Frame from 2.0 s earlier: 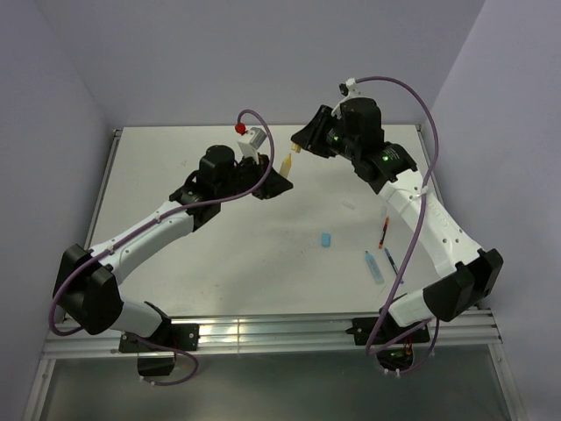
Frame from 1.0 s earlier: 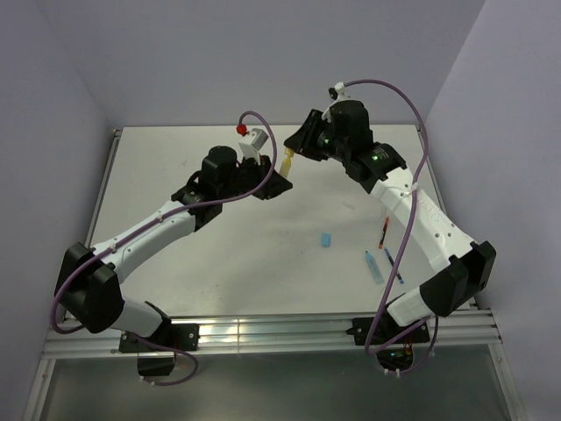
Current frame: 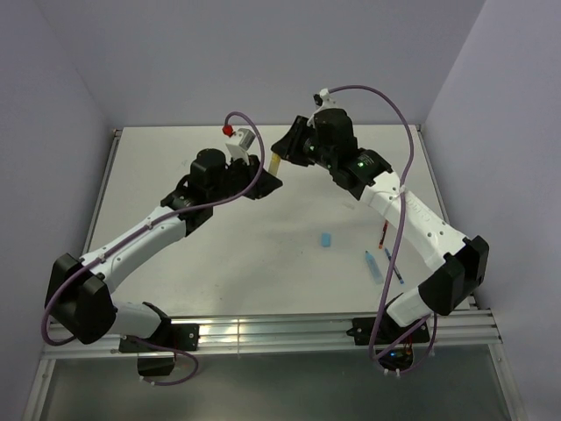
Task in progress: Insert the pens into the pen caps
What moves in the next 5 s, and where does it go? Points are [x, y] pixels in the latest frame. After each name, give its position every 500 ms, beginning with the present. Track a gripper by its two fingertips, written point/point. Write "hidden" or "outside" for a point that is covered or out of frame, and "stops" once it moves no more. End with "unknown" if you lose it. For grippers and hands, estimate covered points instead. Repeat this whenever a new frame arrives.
yellow highlighter: [273, 170] [270, 172] [269, 171] [267, 168] [265, 165] [264, 165] hidden [260, 170] hidden hidden [222, 195]
yellow highlighter cap: [276, 157] [274, 158] [273, 155] [272, 149] [271, 145] [271, 144] hidden [262, 153] hidden hidden hidden
robot's left gripper: [277, 180]/[280, 181] [274, 180]/[277, 181] [275, 180]/[278, 181] [274, 174]/[277, 176] [272, 172]/[275, 175] [271, 171]/[274, 174] [270, 174]/[274, 176] [273, 184]/[276, 186] [232, 192]/[236, 192] [220, 198]/[224, 197] [216, 201]/[224, 199]
robot's right gripper: [274, 148]/[279, 150] [269, 151]/[274, 152] [271, 151]/[277, 152] [269, 146]/[275, 147] [265, 145]/[272, 146] [264, 145]/[270, 146] [263, 147]/[270, 149] [277, 140]/[294, 143] [311, 159]/[327, 162] [311, 178]/[327, 181] [311, 180]/[327, 183]

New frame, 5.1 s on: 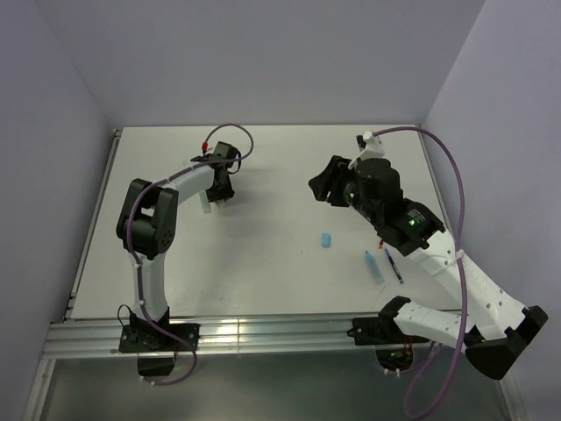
red pen: [384, 232] [384, 232] [384, 232] [384, 232] [384, 232] [384, 232] [384, 232] [382, 232] [382, 229] [369, 204] [318, 190]
robot's left gripper: [216, 201]/[224, 199] [218, 178]/[231, 175] [232, 205]/[245, 206] [239, 225]/[251, 227] [240, 226]/[252, 228] [240, 227]/[252, 229] [240, 227]/[253, 229] [240, 227]/[253, 229] [240, 227]/[253, 229] [254, 213]/[265, 214] [272, 188]/[281, 190]
robot's right gripper: [311, 180]/[327, 183] [325, 178]/[342, 182] [364, 214]/[379, 223] [373, 231]/[384, 239] [386, 217]/[394, 222] [384, 222]/[392, 226] [384, 224]/[390, 227] [387, 225]/[388, 226] [388, 226]/[389, 227] [368, 190]/[369, 191] [307, 176]/[308, 177]

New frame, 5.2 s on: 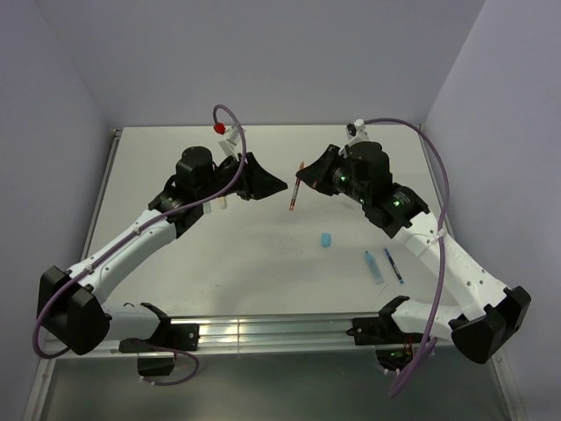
red pen: [296, 185] [283, 183] [275, 189] [262, 199] [252, 204] [250, 205] [249, 205] [249, 204] [251, 204] [259, 201] [291, 180]
clear pen cap: hidden hidden hidden [383, 211] [383, 211] [383, 211] [384, 211] [385, 211] [371, 197] [335, 160] [317, 148]
robot's left gripper: [277, 184]/[287, 185] [288, 188]/[295, 189] [287, 189]/[288, 189] [271, 201]/[272, 201] [261, 210]/[262, 210] [258, 208]/[259, 209] [257, 208]/[258, 208] [257, 208]/[258, 208] [257, 208]/[258, 208] [266, 206]/[267, 207] [304, 183]/[304, 184]
robot's right gripper: [299, 173]/[300, 173] [283, 172]/[284, 172] [285, 165]/[296, 168] [345, 168]/[357, 173] [363, 194]/[373, 197] [385, 206]/[391, 208] [385, 210]/[390, 212] [384, 211]/[388, 213] [386, 212]/[386, 212] [335, 157]/[335, 157] [317, 147]/[317, 147]

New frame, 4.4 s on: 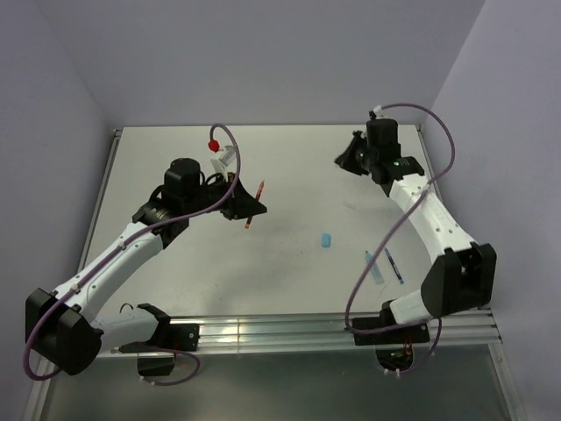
red pen: [255, 204] [288, 179] [299, 186] [300, 187] [300, 188] [301, 189] [302, 192] [300, 191] [299, 192] [299, 190] [296, 187]
clear pen cap: [337, 161] [317, 148] [317, 146] [313, 148] [311, 150] [310, 151] [311, 149] [311, 150] [309, 154] [308, 156] [304, 158]
robot's left gripper: [265, 208]/[266, 208] [301, 183]/[301, 183] [311, 190]/[312, 190] [311, 191]/[312, 191] [312, 193]/[313, 193] [313, 193]/[313, 194] [313, 196]/[313, 196] [311, 196]/[312, 196] [311, 196]/[311, 197] [310, 196]/[311, 196] [307, 191]/[308, 191]
robot's right gripper: [340, 162]/[340, 162] [317, 147]/[317, 147] [318, 143]/[318, 143] [313, 146]/[313, 146] [309, 149]/[309, 149] [310, 150]/[310, 150] [312, 147]/[312, 147] [311, 149]/[311, 149] [308, 153]/[308, 153] [307, 155]/[307, 155] [303, 156]/[303, 156]

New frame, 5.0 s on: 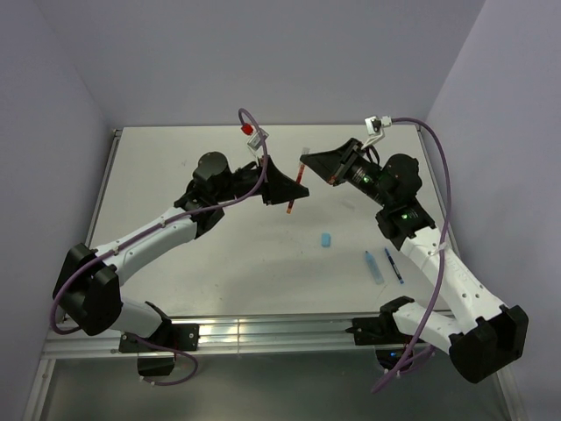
red pen: [296, 187] [289, 187] [280, 197] [277, 199] [284, 179] [289, 159] [254, 152] [250, 197] [246, 197] [238, 197] [238, 197]
clear pen cap: [303, 158] [295, 160] [288, 171] [287, 174] [292, 153] [297, 132] [255, 131] [249, 182] [246, 182] [238, 182] [238, 182]
robot's left gripper: [307, 190]/[308, 191] [301, 189]/[302, 190] [292, 203]/[292, 204] [289, 207]/[289, 209] [288, 207]/[288, 208] [277, 200]/[284, 210] [230, 182]/[246, 187] [223, 186]/[241, 190] [221, 189]/[239, 192] [220, 192]/[237, 196] [225, 196]/[242, 200]
robot's right gripper: [303, 156]/[303, 156] [293, 158]/[293, 158] [285, 173]/[285, 173] [281, 179]/[281, 179] [280, 179]/[280, 179] [302, 120]/[302, 120] [250, 144]/[250, 144] [248, 181]/[248, 181] [242, 179]/[250, 181] [250, 158]/[259, 160] [353, 184]/[364, 189]

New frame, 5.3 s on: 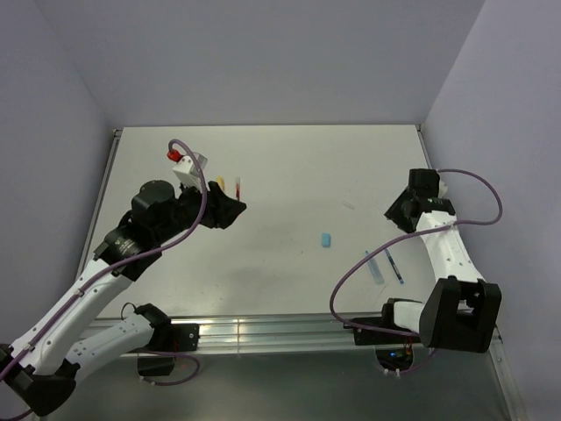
thin blue pen: [394, 266] [394, 266] [394, 266] [392, 266] [384, 262] [380, 256] [375, 235] [326, 183] [291, 179] [272, 180] [269, 181]
robot's left gripper: [229, 199]/[245, 204] [235, 203]/[250, 207] [235, 204]/[250, 208] [236, 204]/[251, 208] [236, 204]/[251, 209] [238, 205]/[252, 209] [241, 207]/[256, 211] [267, 200]/[279, 204] [272, 189]/[283, 195] [272, 189]/[282, 193] [274, 190]/[275, 190]
robot's right gripper: [389, 218]/[399, 225] [389, 237]/[399, 244] [385, 251]/[395, 257] [386, 253]/[395, 258] [386, 252]/[390, 253] [386, 249]/[387, 250] [388, 224]/[389, 225] [331, 163]/[332, 163] [291, 162]/[292, 162] [274, 163]/[275, 163] [271, 162]/[272, 162]

